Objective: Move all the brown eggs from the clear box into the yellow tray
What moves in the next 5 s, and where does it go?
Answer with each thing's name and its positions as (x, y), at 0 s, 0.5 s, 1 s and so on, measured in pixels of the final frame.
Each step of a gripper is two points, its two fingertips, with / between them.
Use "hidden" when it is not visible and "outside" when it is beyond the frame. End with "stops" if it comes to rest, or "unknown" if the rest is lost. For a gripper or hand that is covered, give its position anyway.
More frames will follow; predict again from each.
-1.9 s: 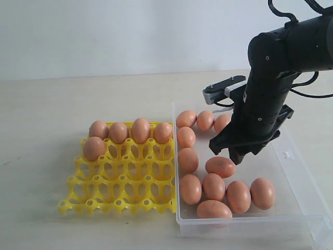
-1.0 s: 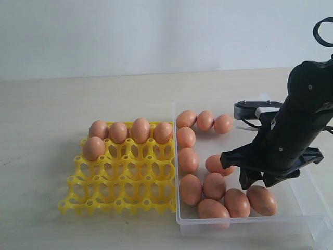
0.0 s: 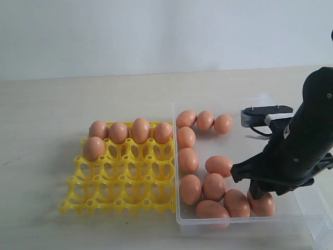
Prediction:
brown egg: (261, 202) (261, 202) (261, 202) (261, 201) (250, 168) (234, 122) hidden hidden hidden hidden (118, 149)
robot's right gripper: (252, 192)/(276, 189) (246, 186)/(270, 183) (242, 186)/(273, 182) (245, 194)/(269, 191) (237, 158)/(261, 154) (173, 99)/(197, 94) (97, 99)/(121, 92) (93, 120)/(115, 113) (97, 132)/(118, 124) (91, 128)/(119, 117) (177, 136)/(177, 136)

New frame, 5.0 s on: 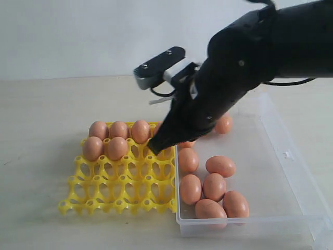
brown egg: (221, 166) (221, 166) (221, 166) (222, 167) (218, 172) hidden hidden hidden hidden hidden (139, 149)
brown egg: (236, 206) (236, 206) (236, 206) (238, 206) (251, 209) (252, 208) (245, 210) (240, 211) stops
brown egg: (214, 187) (214, 187) (214, 187) (215, 190) (221, 195) (220, 194) (216, 189) stops
robot's right gripper: (177, 136)/(177, 136) (213, 144)/(234, 125) (210, 159)/(223, 137) (211, 174)/(220, 150) (208, 183)/(217, 165) (177, 118)/(196, 107) (139, 102)/(161, 98) (121, 125)/(142, 119) (120, 123)/(141, 117) (120, 124)/(142, 118) (120, 124)/(144, 118)

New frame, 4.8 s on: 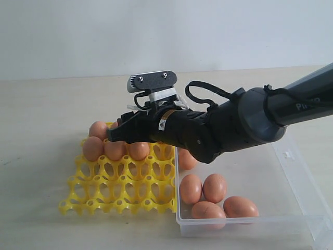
brown egg: hidden (223, 124) (223, 124) (225, 123) (228, 122) (230, 121) hidden (228, 123) (232, 130) (232, 130) hidden
brown egg: (188, 157) (188, 157) (188, 157) (189, 157) (190, 157) (198, 158) (207, 161) (203, 158) (199, 157) stops
brown egg: (209, 214) (209, 214) (209, 214) (208, 214) (207, 215) (204, 211) (205, 209) (204, 209) (202, 215) (199, 214) (199, 212)
robot's right gripper: (119, 123)/(143, 117) (139, 123)/(140, 122) (218, 152)/(225, 148) (232, 214)/(253, 194) (228, 222)/(247, 197) (223, 217)/(243, 192) (223, 189)/(242, 163) (219, 202)/(237, 176) (224, 219)/(237, 200) (178, 105)/(201, 93) (150, 91)/(173, 87)

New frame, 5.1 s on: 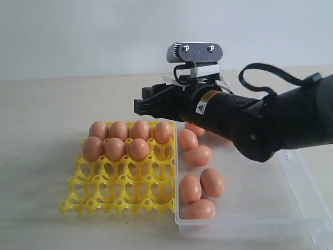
robot's right gripper: (143, 93)/(165, 90) (140, 113)/(161, 109) (142, 128)/(163, 124) (141, 127)/(162, 122) (144, 129)/(164, 124) (138, 129)/(159, 122) (139, 133)/(159, 126) (149, 109)/(159, 105) (244, 132)/(259, 128) (224, 120)/(250, 119) (222, 123)/(246, 127)

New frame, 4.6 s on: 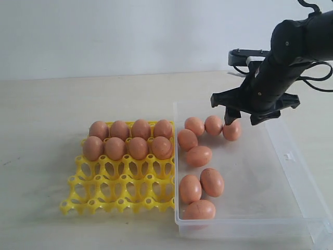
brown egg: (232, 130) (232, 130) (233, 131) (235, 130) hidden hidden hidden hidden hidden (87, 165) (87, 165)
robot's right gripper: (226, 120)/(251, 120) (221, 121)/(245, 125) (222, 126)/(245, 131) (223, 127)/(242, 129) (183, 88)/(205, 86) (99, 139)/(122, 128) (64, 135)/(87, 125) (67, 156)/(90, 145) (61, 150)/(90, 137) (53, 138)/(63, 134) (52, 170)/(52, 170)

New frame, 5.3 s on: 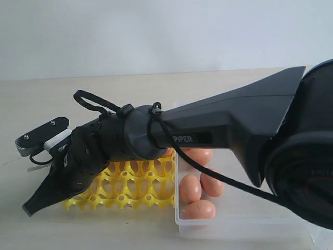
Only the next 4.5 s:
brown egg: (212, 182) (212, 182) (212, 182) (212, 183) (215, 185) (215, 186) (214, 186) (216, 189) hidden hidden
robot's right gripper: (61, 189)/(61, 189) (42, 161)/(42, 161) (126, 119)/(141, 110) (190, 135)/(213, 130) (197, 169)/(219, 165) (202, 182)/(225, 176) (199, 178)/(222, 172) (202, 192)/(224, 186) (143, 120)/(166, 110) (105, 149)/(128, 135)

